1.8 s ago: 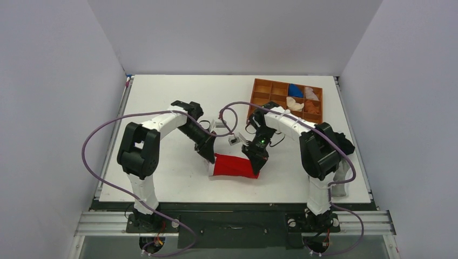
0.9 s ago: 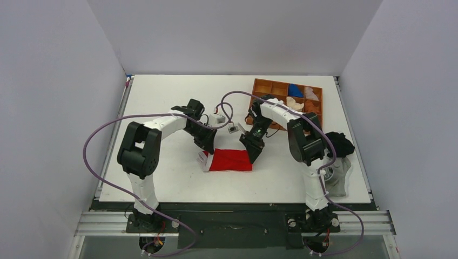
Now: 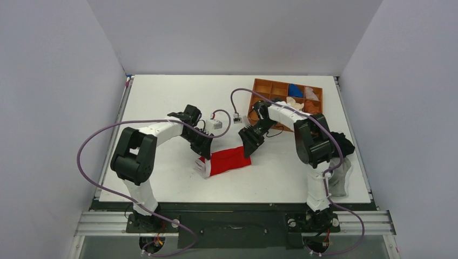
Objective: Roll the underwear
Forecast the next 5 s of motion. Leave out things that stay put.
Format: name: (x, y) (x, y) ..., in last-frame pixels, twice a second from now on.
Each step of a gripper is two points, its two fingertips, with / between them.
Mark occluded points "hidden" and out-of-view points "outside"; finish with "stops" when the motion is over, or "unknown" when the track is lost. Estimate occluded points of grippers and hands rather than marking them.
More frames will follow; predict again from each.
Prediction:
robot's left gripper: (209, 158)/(210, 158) (208, 161)/(208, 161) (207, 161)/(207, 161) (205, 160)/(206, 161) (204, 160)/(205, 161) (204, 161)/(205, 162) (203, 160)/(205, 163) (199, 154)/(207, 162) (208, 151)/(215, 165) (216, 159)/(222, 172) (213, 157)/(221, 167)
robot's right gripper: (245, 157)/(249, 153) (245, 153)/(249, 148) (239, 148)/(244, 144) (240, 147)/(244, 144) (240, 146)/(244, 142) (237, 150)/(241, 146) (236, 151)/(239, 149) stops

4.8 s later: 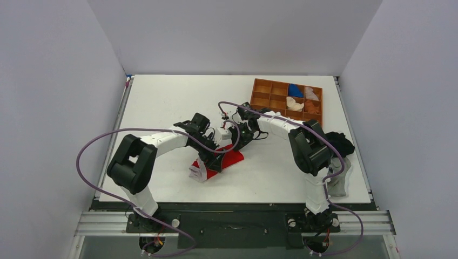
red underwear with white waistband: (218, 162) (218, 162) (218, 162) (217, 161) (217, 161) (217, 161) (217, 162) (221, 158) (227, 151) (232, 148) (232, 148)
robot's left gripper: (214, 159)/(221, 170) (213, 160)/(220, 171) (210, 166)/(213, 177) (204, 168)/(209, 180) (204, 164)/(209, 177) (210, 156)/(215, 170) (207, 160)/(214, 174) (197, 163)/(205, 177) (205, 140)/(209, 157) (225, 128)/(226, 148) (224, 125)/(233, 144)
robot's right gripper: (235, 150)/(238, 148) (235, 151)/(238, 148) (235, 151)/(238, 148) (236, 152)/(238, 149) (237, 152)/(243, 147) (245, 148)/(250, 143) (268, 151)/(273, 147) (273, 145)/(279, 140) (278, 140)/(285, 136) (281, 139)/(288, 135) (289, 135)/(299, 131)

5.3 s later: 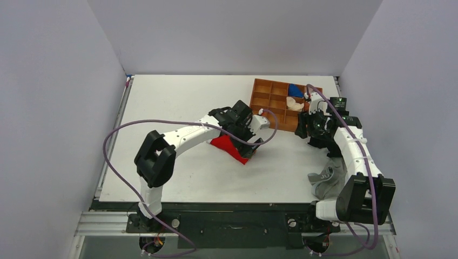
robot's left gripper: (240, 141)/(250, 157) (245, 153)/(255, 165) (242, 156)/(250, 170) (229, 161)/(235, 178) (234, 156)/(240, 175) (235, 156)/(242, 174) (234, 159)/(242, 174) (238, 158)/(246, 172) (238, 156)/(246, 172) (232, 154)/(239, 172) (233, 156)/(238, 171)

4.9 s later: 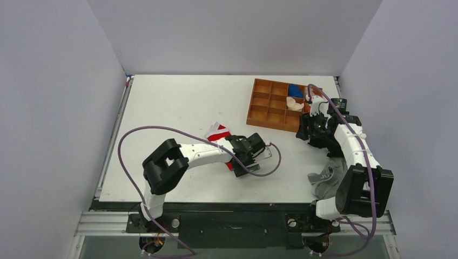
red underwear with white waistband: (226, 147) (226, 147) (227, 147) (228, 154) (230, 161) stops
robot's left gripper: (233, 156)/(239, 171) (234, 158)/(237, 168) (235, 163)/(235, 165) (234, 165)/(234, 166) (232, 174)/(232, 175) stops
robot's right gripper: (297, 136)/(307, 133) (297, 137)/(306, 134) (296, 135)/(307, 132) (295, 133)/(313, 129) (300, 132)/(320, 128) (284, 148)/(300, 136) (263, 173)/(268, 156) (246, 183)/(247, 166) (237, 176)/(239, 161) (236, 176)/(237, 165) (235, 175)/(235, 173)

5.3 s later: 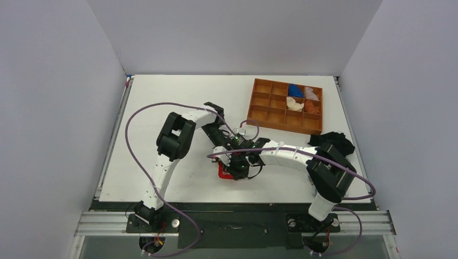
robot's left gripper: (227, 167)/(229, 168) (220, 159)/(223, 161) (202, 148)/(207, 151) (183, 153)/(190, 157) (184, 153)/(192, 166) (213, 157)/(215, 176) (223, 159)/(223, 178) (222, 164)/(222, 181) (223, 167)/(223, 178) (223, 171)/(223, 173) (222, 172)/(222, 174)
robot's right gripper: (234, 179)/(235, 176) (233, 181)/(233, 179) (232, 180)/(233, 178) (229, 174)/(229, 172) (228, 175)/(228, 174) (228, 175)/(228, 175) (228, 175)/(229, 175) (229, 175)/(229, 175) (229, 176)/(229, 175) (229, 176)/(230, 175) (236, 168)/(239, 165)

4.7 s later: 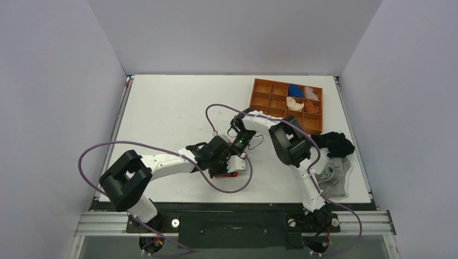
red underwear with white waistband: (225, 162) (225, 162) (223, 163) (216, 165) (214, 165) stops
robot's left gripper: (223, 171)/(223, 173) (222, 172)/(222, 174) (221, 171)/(221, 172) (216, 173)/(216, 174) (214, 174)/(214, 174) (214, 174)/(214, 174) (213, 175)/(213, 175) (213, 175)/(213, 174) (212, 174)/(213, 173) (208, 167)/(211, 167) (201, 162)/(206, 163)
robot's right gripper: (231, 175)/(233, 173) (243, 159)/(246, 156) (253, 152)/(256, 148) (246, 157)/(250, 149) (235, 169)/(237, 156) (225, 175)/(223, 161) (222, 179)/(221, 167) (220, 174)/(219, 170) (220, 176)/(219, 172) stops

